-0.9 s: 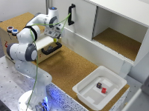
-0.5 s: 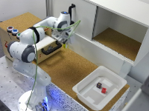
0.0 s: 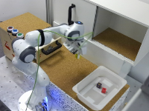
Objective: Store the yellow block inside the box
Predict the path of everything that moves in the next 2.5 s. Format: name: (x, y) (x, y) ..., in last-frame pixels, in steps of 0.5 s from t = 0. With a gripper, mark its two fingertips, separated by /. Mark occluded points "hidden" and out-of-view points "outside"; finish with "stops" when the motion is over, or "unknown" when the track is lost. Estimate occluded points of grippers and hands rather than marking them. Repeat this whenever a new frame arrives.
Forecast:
yellow block: (77, 56) (91, 67) (101, 73) (103, 81) (102, 83) (102, 83)
gripper: (79, 54)/(77, 52) (92, 65)/(90, 63) (103, 72)/(101, 70) (107, 75)/(105, 73) (107, 75)/(101, 69) (99, 64)/(93, 58)

